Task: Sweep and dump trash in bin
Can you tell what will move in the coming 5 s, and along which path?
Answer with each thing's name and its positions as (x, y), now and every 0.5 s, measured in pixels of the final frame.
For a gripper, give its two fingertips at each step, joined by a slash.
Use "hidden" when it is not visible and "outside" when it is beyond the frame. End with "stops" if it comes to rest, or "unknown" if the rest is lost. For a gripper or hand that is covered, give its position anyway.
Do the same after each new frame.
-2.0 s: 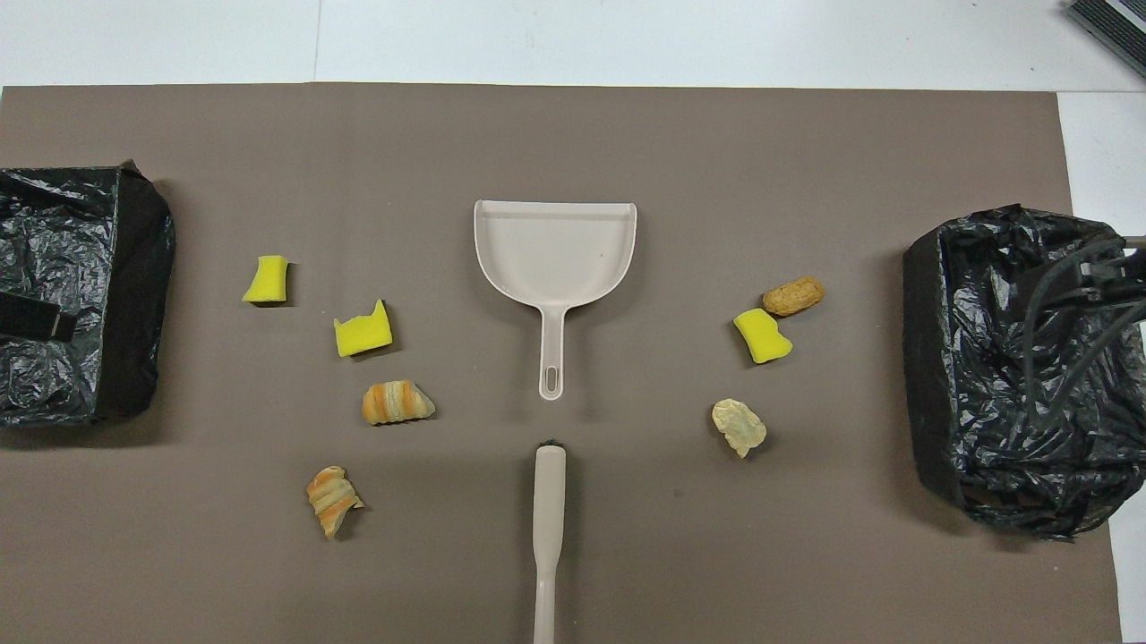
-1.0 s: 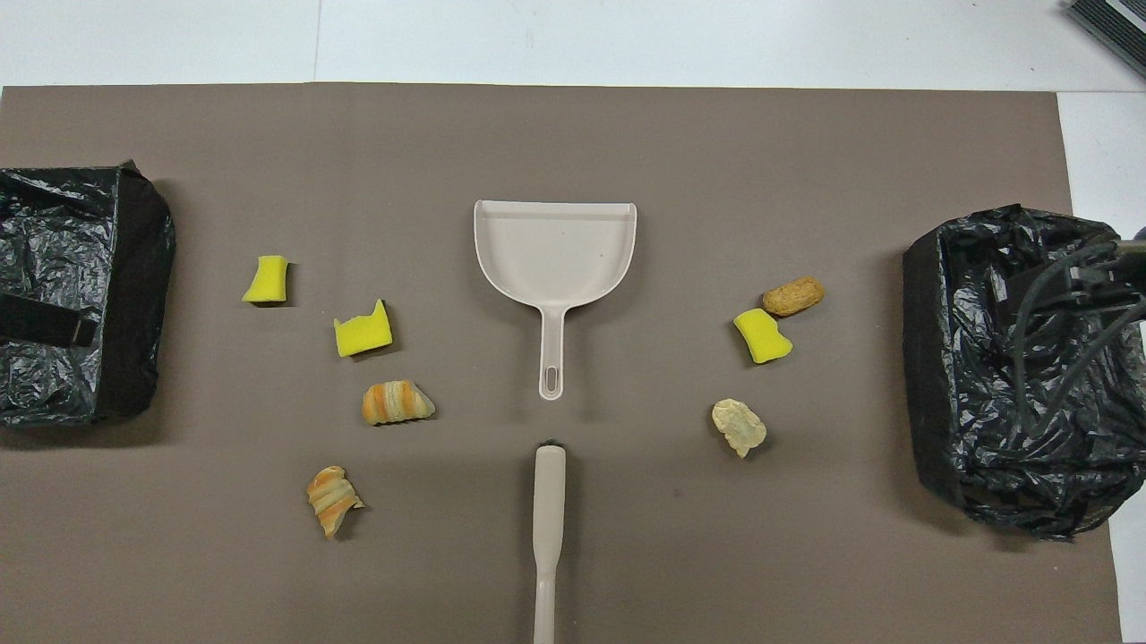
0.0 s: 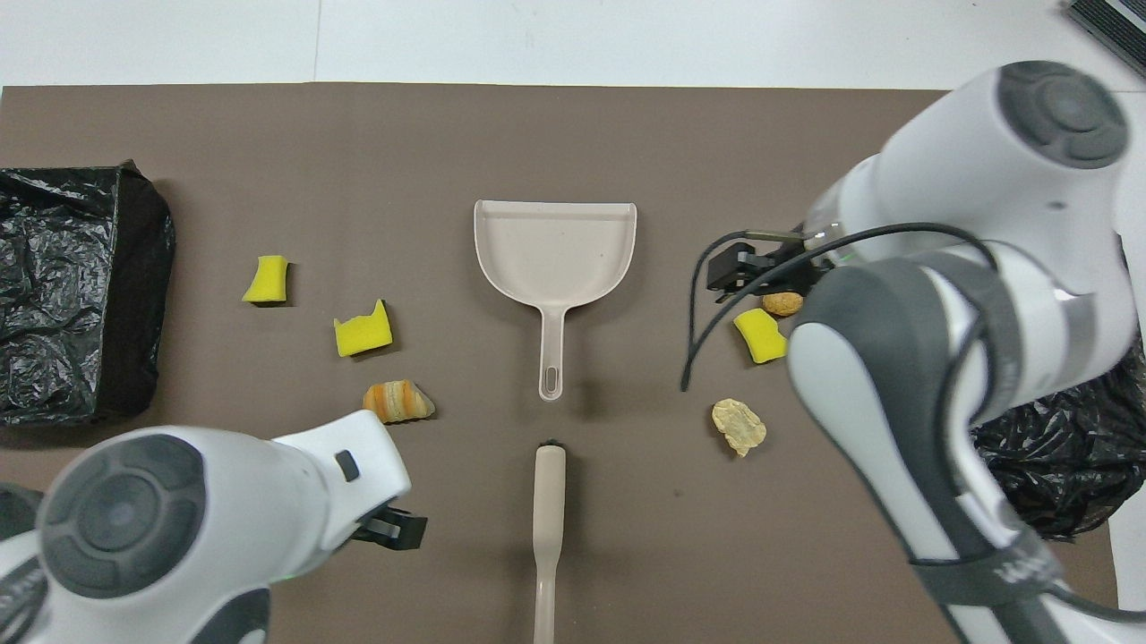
beige dustpan: (555, 272) (555, 272) (555, 272) (561, 273) (579, 231) (614, 236) (605, 302) (596, 383) (593, 403) stops
beige hand brush: (548, 547) (548, 547) (548, 547) (547, 545) (494, 511) (374, 426) (240, 381) (203, 346) (257, 363) (359, 393) (358, 448)
small yellow sponge piece: (267, 281) (267, 281) (267, 281) (267, 281) (267, 281) (267, 281) (267, 281) (267, 281) (306, 290) (405, 314) (443, 323)
notched yellow sponge piece: (364, 331) (364, 331) (364, 331) (364, 331) (364, 331) (364, 331) (364, 331) (364, 331) (384, 337) (436, 351) (459, 358)
striped croissant piece: (398, 402) (398, 402) (398, 402) (398, 402) (398, 402) (398, 402) (398, 402) (398, 402) (406, 407) (427, 418) (438, 426)
robot's left gripper: (402, 519)/(318, 496) (525, 577)/(450, 557) (572, 605)/(503, 590) (554, 611)/(526, 605) (497, 570)/(477, 567) (382, 478)/(361, 475) (242, 432)/(222, 431) (207, 395)/(186, 395) (247, 407)/(227, 405) (376, 441)/(357, 439) (380, 484)/(359, 485)
robot's right gripper: (792, 305)/(712, 294) (635, 343)/(563, 327) (587, 357)/(521, 346) (566, 352)/(541, 349) (588, 314)/(564, 317) (687, 291)/(667, 306) (698, 308)/(691, 331) (679, 358)/(680, 382) (680, 370)/(684, 394) stops

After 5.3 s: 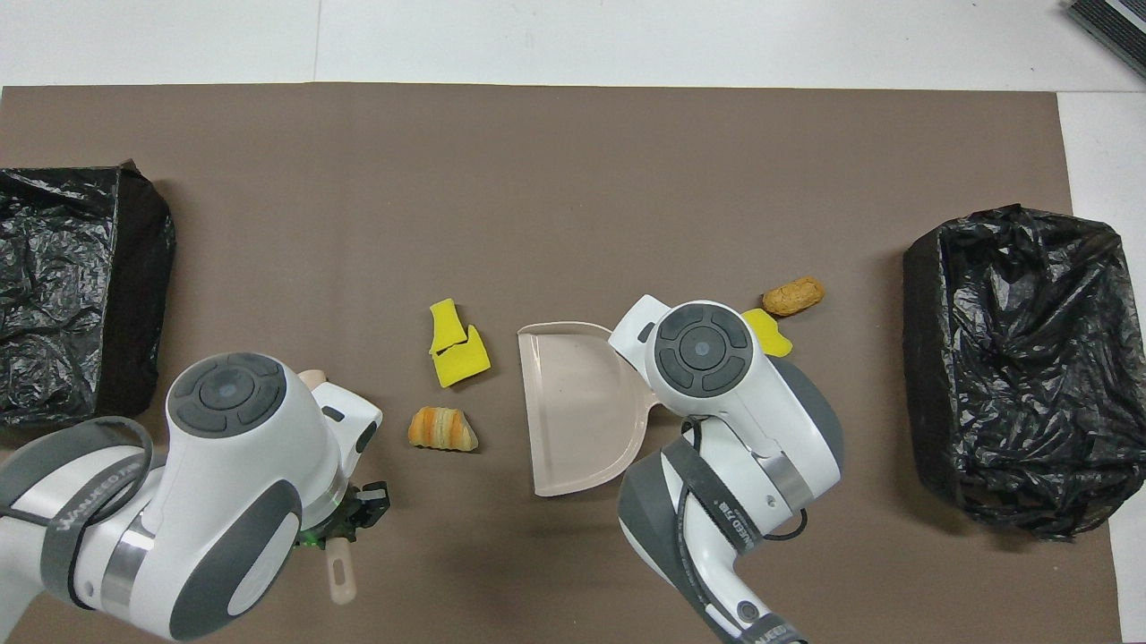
beige dustpan: (596, 406) (596, 406) (596, 402) (596, 401) (596, 401) (596, 401) (596, 401) (596, 401) (596, 401) (602, 398) (625, 361)
beige hand brush: (326, 485) (300, 574) (350, 506) (431, 450) (508, 453) (490, 417) (454, 398) (490, 431) (517, 473) (476, 484) (465, 490)
small yellow sponge piece: (446, 324) (446, 324) (446, 324) (459, 329) (499, 340) (523, 342) (519, 342) (544, 354) (569, 361) (551, 337) (575, 299)
notched yellow sponge piece: (462, 360) (462, 360) (462, 360) (484, 354) (540, 346) (568, 351) (569, 351) (588, 355) (606, 359) (594, 351) (618, 315)
striped croissant piece: (441, 429) (441, 429) (445, 428) (477, 430) (535, 445) (556, 457) (555, 458) (562, 455) (572, 451) (571, 450) (591, 414)
torn striped croissant piece: hidden (334, 500) (366, 457) (450, 394) (530, 395) (553, 397) (553, 397) (564, 402) (575, 405) (570, 393) (592, 357)
robot's left gripper: (349, 529)/(326, 535) (323, 612)/(303, 626) (387, 539)/(370, 550) (456, 477)/(438, 483) (546, 507)/(526, 509) (508, 465)/(487, 468) (446, 436)/(427, 436) (507, 486)/(488, 482) (533, 522)/(514, 523) (498, 530)/(477, 534) (474, 532)/(454, 537)
robot's right gripper: (687, 374)/(690, 398) (689, 378)/(691, 402) (689, 379)/(690, 404) (689, 380)/(690, 404) (689, 380)/(690, 404) (689, 380)/(690, 404) (689, 380)/(690, 404) (689, 380)/(690, 404) (690, 380)/(691, 404) (693, 379)/(694, 403) (705, 350)/(704, 374)

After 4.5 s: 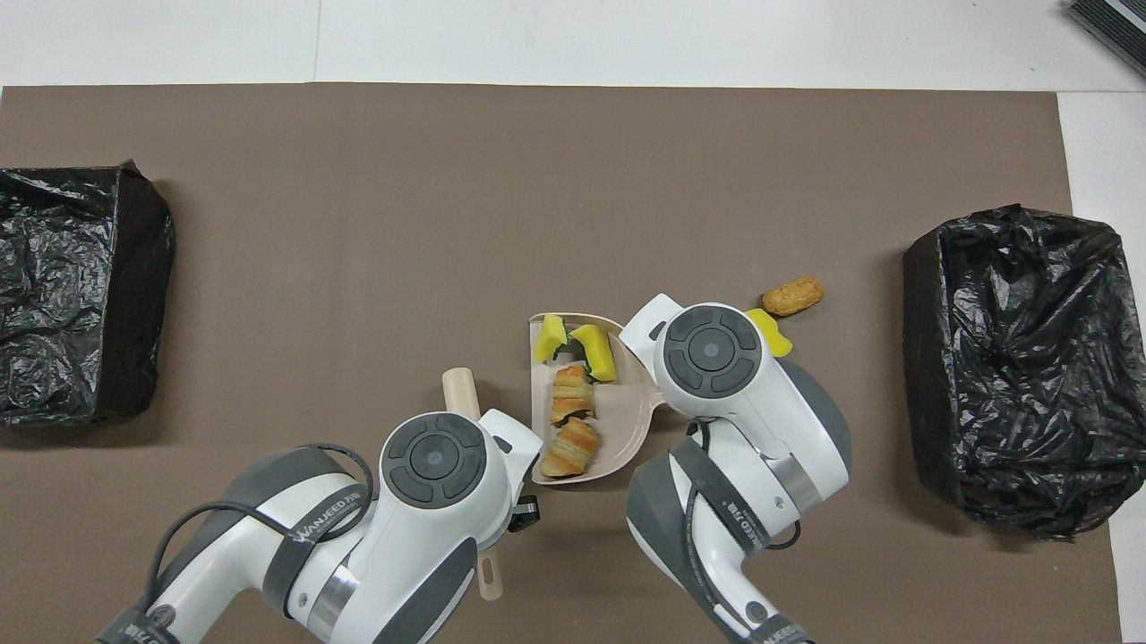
beige dustpan: (603, 397) (627, 358) (651, 319) (773, 301) (934, 307) (1093, 354) (1102, 363) (1125, 369) (1101, 350) (980, 292) (835, 254)
beige hand brush: (473, 483) (465, 491) (457, 499) (501, 539) (514, 551) stops
small yellow sponge piece: (552, 336) (577, 296) (602, 256) (720, 237) (874, 245) (1027, 294) (995, 307) (983, 307) (981, 306) hidden (981, 306)
notched yellow sponge piece: (595, 351) (620, 312) (645, 274) (765, 253) (923, 257) (1083, 299) (1046, 303) (1027, 307) (1021, 310) hidden hidden
striped croissant piece: (571, 449) (592, 411) (613, 374) (734, 361) (893, 365) (1060, 407) (1020, 407) (993, 409) (981, 411) stops
torn striped croissant piece: (571, 392) (594, 354) (617, 317) (733, 300) (888, 304) (1050, 347) (1024, 353) (1006, 359) (997, 363) hidden hidden
robot's left gripper: (495, 528)/(475, 532) (474, 532)/(454, 538) (471, 546)/(451, 548) (519, 601)/(499, 600) (525, 610)/(506, 611) (530, 603)/(485, 605) (455, 483)/(377, 484) (259, 395)/(164, 388) (181, 380)/(80, 370) (144, 349)/(41, 340) (129, 346)/(27, 336)
robot's right gripper: (694, 378)/(695, 402) (705, 348)/(704, 371) (756, 307)/(756, 332) (872, 283)/(875, 309) (1052, 283)/(1055, 310) outside outside outside outside (1119, 310)/(1107, 338) (921, 320)/(899, 338)

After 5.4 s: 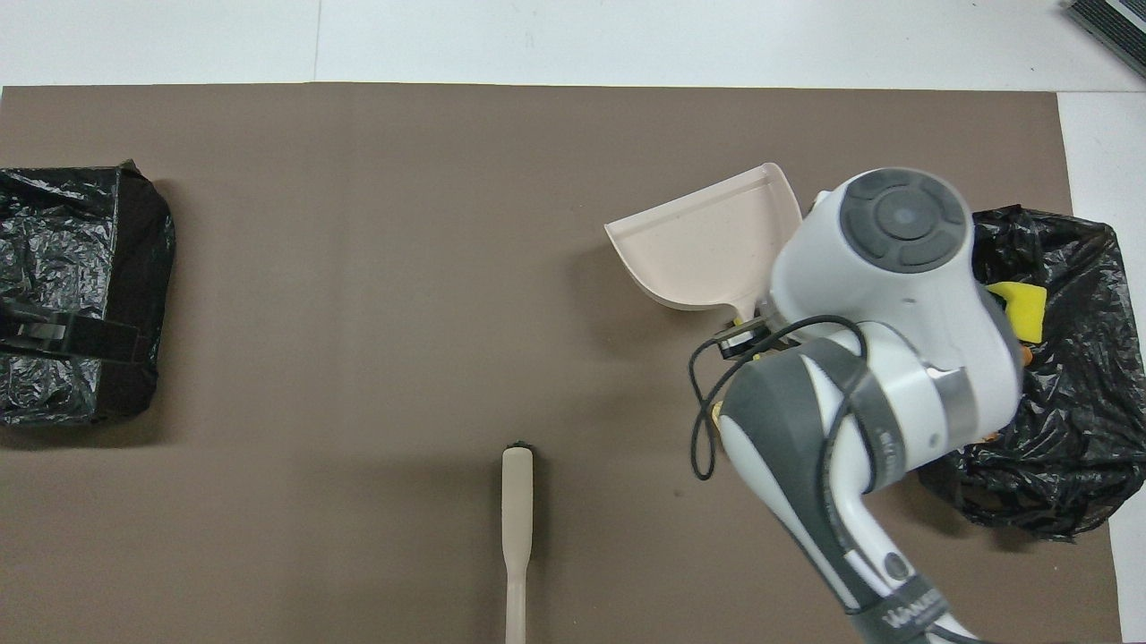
beige dustpan: (722, 249) (593, 266) (525, 274) (519, 276) stops
beige hand brush: (518, 549) (518, 549) (518, 549) (518, 549) (518, 549) (518, 549) (520, 551) (523, 553) (547, 527) (630, 486) (741, 436)
robot's left gripper: (133, 348)/(31, 337) (129, 346)/(27, 336) (130, 347)/(28, 336) (131, 347)/(28, 336) (134, 347)/(31, 336) (216, 332)/(122, 313) (429, 324)/(352, 307) (522, 327)/(456, 321) (534, 339)/(469, 335) (530, 345)/(484, 342) (511, 333)/(489, 330)
robot's right gripper: (770, 337)/(744, 346) (605, 347)/(580, 350) (523, 353)/(499, 352) (536, 337)/(470, 333) (560, 415)/(482, 415) (560, 542)/(484, 539) (544, 620)/(482, 615) (527, 622)/(506, 621) (533, 593)/(514, 591) (633, 551)/(612, 548) (759, 496)/(738, 496)

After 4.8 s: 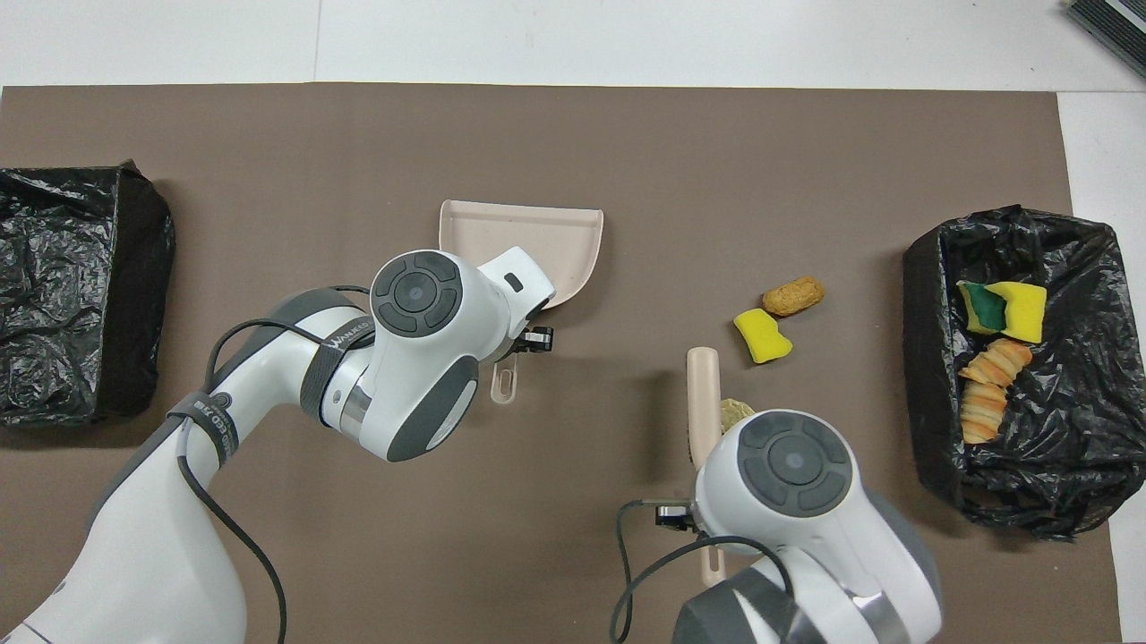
beige dustpan: (518, 274) (497, 275) (474, 305) (470, 349) (472, 366) (481, 370) (483, 372) (485, 372) (485, 372) (486, 373) (494, 378)
beige hand brush: (707, 463) (805, 384) (847, 336) (814, 340) (755, 356) (661, 369) (576, 393) (536, 396) (632, 400) (753, 440) (774, 476)
golden brown nugget: (793, 295) (793, 295) (793, 295) (761, 301) (706, 306) (623, 312) (546, 313) (501, 313) (489, 313) (489, 314) (495, 321)
curved yellow sponge piece: (761, 334) (761, 334) (761, 334) (752, 339) (708, 349) (620, 363) (526, 390) (489, 396) (480, 398) (482, 400) (491, 406)
robot's left gripper: (523, 340)/(496, 338) (481, 338)/(460, 330) (414, 363)/(399, 346) (384, 383)/(378, 361) (385, 394)/(381, 372) (394, 399)/(390, 376) (396, 404)/(392, 382) (397, 398)/(393, 377) (397, 398)/(393, 376) (397, 399)/(393, 378) (415, 414)/(410, 392)
robot's right gripper: (719, 524)/(697, 523) (824, 441)/(802, 442) (869, 378)/(849, 381) (844, 383)/(824, 387) (771, 404)/(752, 406) (670, 416)/(651, 416) (585, 450)/(566, 449) (520, 452)/(501, 448) (625, 459)/(605, 455) (790, 491)/(769, 488) (811, 556)/(790, 553)

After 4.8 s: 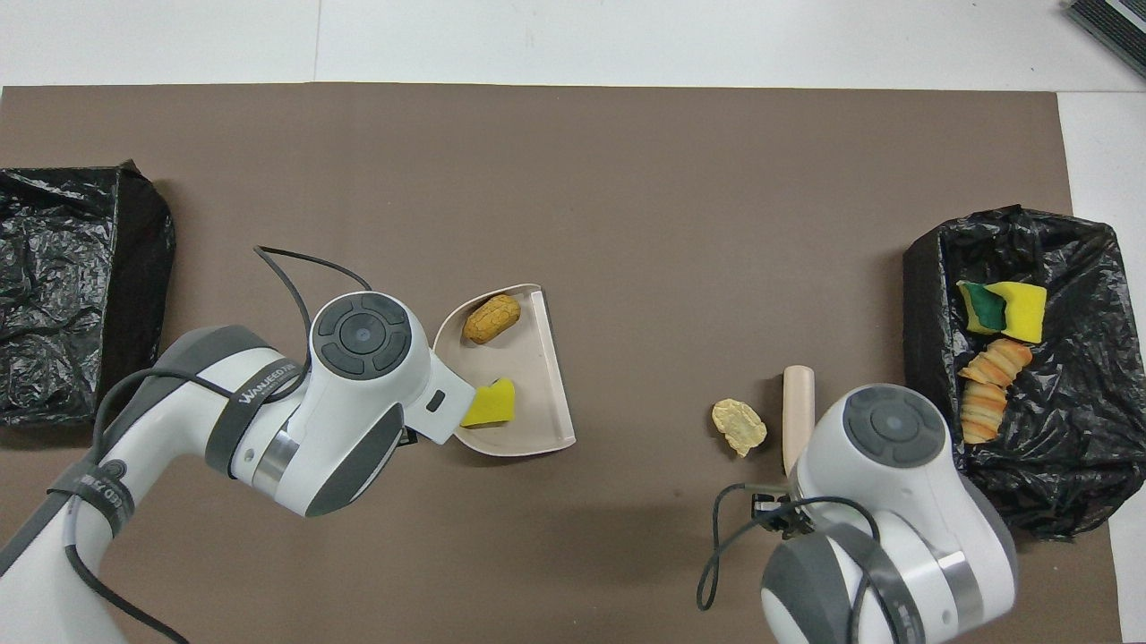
beige dustpan: (491, 376) (497, 380) (501, 383) (501, 383) (499, 382) (485, 380) (454, 375) (420, 367) (407, 356) (412, 356) (420, 360)
beige hand brush: (797, 474) (751, 477) (674, 476) (577, 469) (573, 460) (631, 442) (640, 422) (592, 416) (569, 418) (517, 432) (517, 425)
golden brown nugget: (492, 318) (498, 323) (501, 326) (501, 326) (499, 326) (488, 323) (464, 315) (433, 305) (417, 298) (419, 299) (429, 303)
curved yellow sponge piece: (487, 404) (496, 409) (501, 411) (499, 411) (494, 408) (479, 403) (444, 397) (410, 388) (400, 377) (404, 377) (411, 382)
pale pastry piece: (738, 426) (707, 420) (637, 408) (538, 389) (525, 372) (555, 358) (543, 365) (531, 365) (520, 367) (482, 378) (458, 387)
robot's left gripper: (401, 404)/(397, 382) (416, 415)/(411, 393) (415, 417)/(410, 395) (413, 417)/(409, 396) (413, 417)/(408, 395) (401, 412)/(397, 390) (354, 392)/(353, 369) (328, 394)/(327, 371) (314, 379)/(311, 357) (320, 381)/(317, 360) (330, 385)/(327, 364)
robot's right gripper: (804, 528)/(783, 525) (778, 547)/(758, 544) (682, 535)/(663, 533) (579, 530)/(561, 533) (581, 524)/(563, 526) (653, 507)/(634, 510) (673, 472)/(655, 476) (605, 465)/(588, 471) (600, 467)/(583, 472) (526, 495)/(508, 499) (519, 487)/(500, 489)

